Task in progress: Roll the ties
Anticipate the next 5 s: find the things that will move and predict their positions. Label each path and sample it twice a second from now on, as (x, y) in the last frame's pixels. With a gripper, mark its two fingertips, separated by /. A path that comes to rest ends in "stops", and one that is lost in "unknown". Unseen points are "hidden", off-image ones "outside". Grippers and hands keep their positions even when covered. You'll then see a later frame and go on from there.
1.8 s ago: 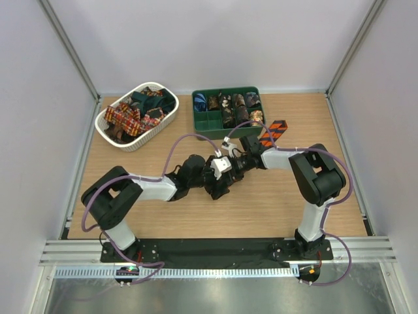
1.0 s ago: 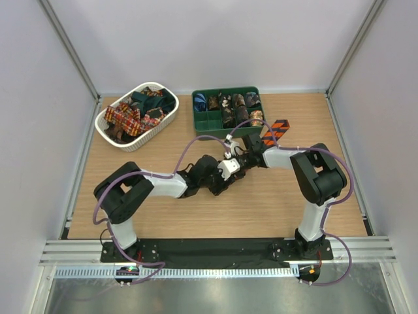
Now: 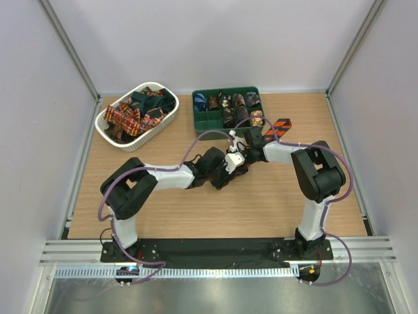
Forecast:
robot's right gripper: (222, 178)/(224, 179) (220, 178)/(222, 179) (219, 178)/(221, 179) (219, 178)/(221, 179) (219, 178)/(222, 179) (224, 174)/(229, 176) (229, 171)/(231, 172) (247, 169)/(248, 169) (246, 176)/(247, 176) (230, 190)/(231, 189) (206, 193)/(207, 191)

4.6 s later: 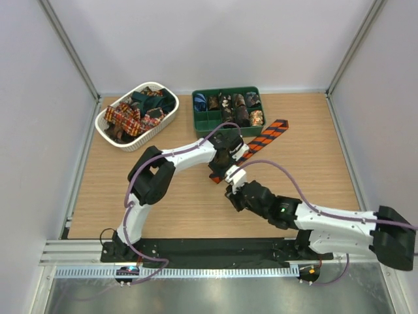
orange and navy striped tie: (253, 148) (251, 150) (250, 152) (250, 152) (250, 152) (250, 152) (249, 153) (246, 155) (243, 158) (240, 160) (238, 162)
robot's left gripper: (217, 175)/(223, 180) (215, 177)/(220, 183) (213, 179)/(219, 185) (212, 181)/(218, 186) (212, 181)/(218, 186) (212, 181)/(217, 186) (209, 176)/(221, 187) (214, 163)/(227, 174) (201, 131)/(222, 141) (165, 133)/(190, 130) (168, 154)/(191, 153)
robot's right gripper: (225, 194)/(226, 193) (202, 192)/(204, 188) (205, 193)/(208, 181) (209, 189)/(212, 176) (212, 184)/(213, 176) (212, 183)/(214, 178) (211, 186)/(214, 180) (211, 189)/(213, 183) (207, 194)/(210, 188) (204, 197)/(208, 191) (204, 192)/(208, 188)

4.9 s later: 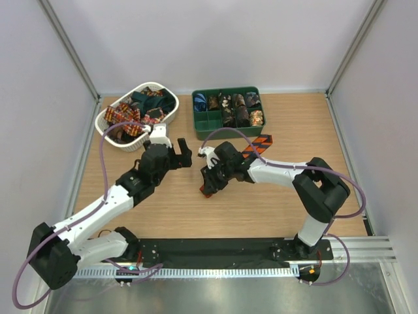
orange and navy striped tie: (238, 162) (238, 163) (239, 163) (239, 163) (241, 162) (242, 161) (244, 160) (245, 157) (246, 153) stops
robot's left gripper: (168, 152)/(190, 151) (193, 169)/(211, 181) (204, 166)/(218, 182) (203, 176)/(215, 191) (211, 179)/(217, 188) (213, 181)/(217, 187) (213, 181)/(217, 187) (215, 178)/(219, 184) (218, 173)/(223, 178) stops
robot's right gripper: (204, 192)/(208, 189) (207, 188)/(210, 186) (209, 186)/(211, 186) (208, 185)/(211, 185) (208, 184)/(211, 184) (209, 183)/(212, 183) (216, 177)/(222, 177) (230, 172)/(232, 172) (236, 174)/(238, 173) (215, 197)/(218, 193) (202, 195)/(206, 186)

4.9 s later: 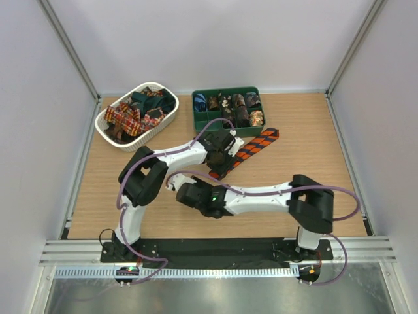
robot's left gripper: (219, 173)/(225, 178) (219, 173)/(225, 178) (219, 174)/(225, 179) (218, 177)/(224, 182) (218, 180)/(224, 184) (218, 183)/(223, 187) (218, 183)/(223, 188) (217, 181)/(225, 188) (214, 180)/(226, 191) (210, 174)/(223, 185) (214, 160)/(230, 170)
robot's right gripper: (201, 195)/(206, 186) (205, 194)/(209, 180) (208, 189)/(211, 175) (212, 185)/(214, 172) (214, 184)/(216, 172) (217, 183)/(218, 174) (218, 182)/(218, 175) (217, 183)/(218, 177) (215, 185)/(216, 179) stops

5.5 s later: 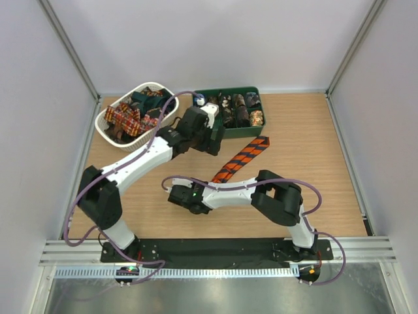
orange and navy striped tie: (238, 162) (232, 163) (219, 168) (215, 169) (216, 168) (216, 168) (216, 168) (217, 167) (225, 173) (234, 178) (238, 182)
robot's left gripper: (198, 140)/(219, 147) (169, 141)/(192, 139) (158, 147)/(180, 142) (166, 170)/(186, 170) (181, 178)/(199, 188) (190, 184)/(205, 197) (193, 181)/(208, 195) (195, 183)/(206, 192) (202, 185)/(209, 192) (214, 189)/(221, 199) (212, 187)/(222, 201)
robot's right gripper: (211, 191)/(213, 185) (205, 193)/(208, 186) (197, 198)/(200, 192) (197, 196)/(199, 192) (196, 193)/(198, 190) (196, 191)/(199, 189) (196, 190)/(199, 188) (197, 188)/(199, 186) (199, 186)/(202, 185) (210, 190)/(214, 189) (209, 189)/(212, 188)

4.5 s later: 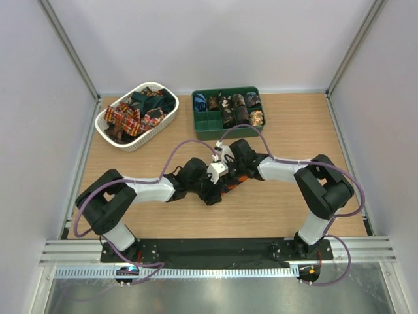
orange and navy striped tie: (234, 179) (238, 182) (238, 182) (239, 182) (239, 182) (240, 182) (239, 182) (239, 181) (240, 182) (242, 183) (243, 188)
robot's left gripper: (214, 189)/(221, 199) (212, 187)/(222, 201) (213, 188)/(219, 196) (213, 191)/(219, 198) (213, 192)/(219, 200) (213, 193)/(219, 200) (210, 189)/(221, 202) (205, 186)/(218, 201) (207, 188)/(219, 203) (212, 189)/(222, 203) (211, 189)/(221, 202)
robot's right gripper: (210, 190)/(214, 189) (209, 189)/(212, 188) (212, 188)/(216, 187) (212, 190)/(222, 188) (213, 192)/(222, 191) (213, 194)/(218, 194) (212, 195)/(216, 194) (212, 196)/(215, 194) (210, 195)/(213, 194) stops

